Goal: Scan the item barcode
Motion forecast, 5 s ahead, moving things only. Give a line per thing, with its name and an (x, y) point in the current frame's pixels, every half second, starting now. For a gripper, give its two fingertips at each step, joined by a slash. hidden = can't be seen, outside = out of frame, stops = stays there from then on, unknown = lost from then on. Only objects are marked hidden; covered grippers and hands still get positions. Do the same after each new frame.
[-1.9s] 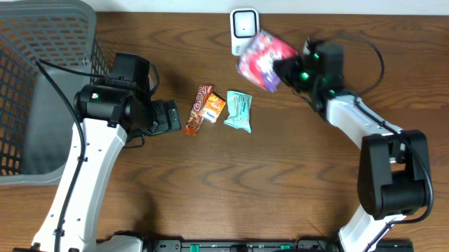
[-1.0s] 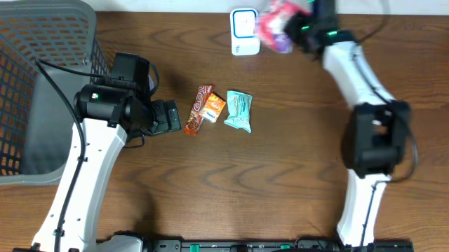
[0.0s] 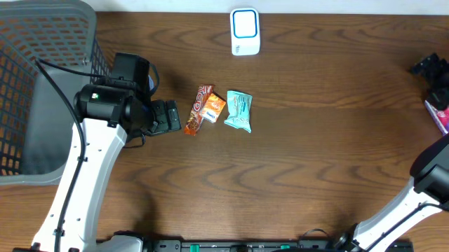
teal packet: (239, 111) (239, 111) (239, 111) (239, 111) (239, 111) (239, 111) (238, 111) (237, 111) (239, 105) (245, 54) (256, 19)
robot's right gripper: (409, 66)/(427, 93) (297, 68)/(321, 75) (229, 102)/(252, 102) (236, 108)/(262, 112) (251, 106)/(268, 114) (248, 103)/(260, 109) (239, 109)/(249, 115) (236, 111)/(242, 114) (242, 106)/(242, 106) (245, 50)/(246, 50) (251, 12)/(252, 13)

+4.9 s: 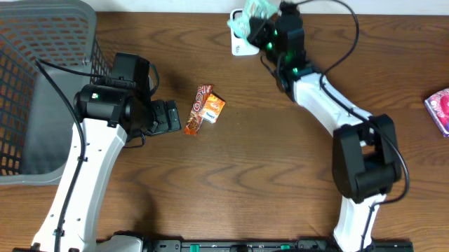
teal packet: (251, 18) (273, 24) (336, 49) (417, 93) (426, 106) stops
small orange pack: (212, 108) (212, 108) (212, 108) (212, 108) (212, 108) (212, 108) (211, 108) (208, 110) (206, 111) (202, 110) (200, 108)
red snack bar: (199, 109) (199, 109) (199, 109) (199, 109) (199, 109) (199, 109) (197, 109) (195, 110) (192, 110) stops
robot's right gripper: (253, 19)/(253, 20) (250, 22)/(250, 22) (351, 36)/(352, 37) (418, 65)/(448, 87) (330, 74)/(351, 89) (240, 100)/(255, 105) (216, 106)/(231, 112) (217, 110)/(224, 114) (209, 115)/(215, 118) (210, 113)/(210, 113) (207, 109)/(207, 109)

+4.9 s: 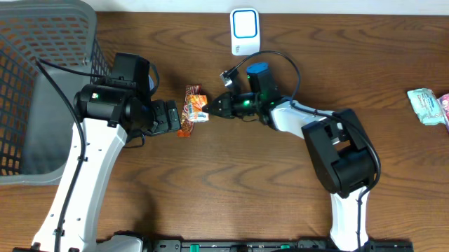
small orange pack: (198, 108) (211, 110) (213, 108) (228, 90) (253, 69) (265, 76) (266, 78) (266, 78) (265, 79) (265, 80) hidden
robot's right gripper: (205, 110)/(205, 110) (219, 110)/(219, 110) (218, 108)/(218, 108) (233, 113)/(233, 113) (259, 57)/(259, 57) (259, 26)/(265, 26) (273, 55)/(289, 58) (259, 70)/(269, 71) (270, 80)/(270, 81) (270, 67)/(270, 67) (255, 12)/(255, 12)

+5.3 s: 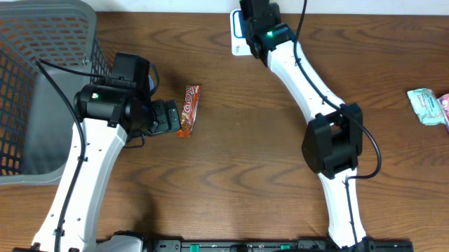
small orange pack: hidden hidden (411, 82) (412, 91) (400, 94) stops
robot's right gripper: (262, 12)/(262, 12) (358, 46)/(358, 46) (430, 79)/(430, 79) (415, 75)/outside (326, 73)/(350, 92) (240, 106)/(266, 111) (208, 109)/(235, 111) (202, 110)/(229, 110) (201, 109)/(228, 109) (194, 106)/(221, 106) (175, 106)/(204, 108)

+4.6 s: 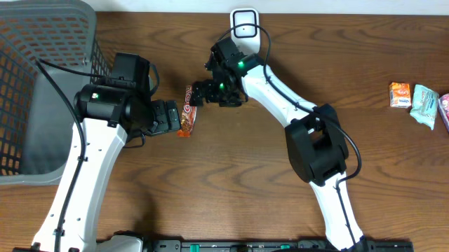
red snack bar: (189, 111) (189, 111) (189, 111) (194, 111) (211, 86) (233, 45) (260, 37) (306, 50) (399, 95) stops
robot's right gripper: (191, 104)/(219, 105) (174, 109)/(201, 110) (174, 116)/(194, 115) (182, 114)/(200, 113) (206, 110)/(206, 110) (230, 53)/(230, 53) (251, 24)/(251, 24) (329, 42)/(329, 42) (411, 77)/(437, 95) (398, 81)/(421, 102) (352, 124)/(393, 139)

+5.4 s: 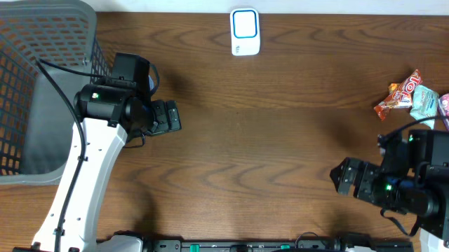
robot's right gripper: (332, 175)/(371, 189) (333, 176)/(373, 190) (306, 149)/(342, 140) (298, 157)/(332, 140) (299, 151)/(334, 134) (305, 148)/(342, 135) (308, 149)/(345, 139) (309, 148)/(347, 139) (310, 148)/(347, 139) (310, 148)/(347, 139) (317, 146)/(357, 140)

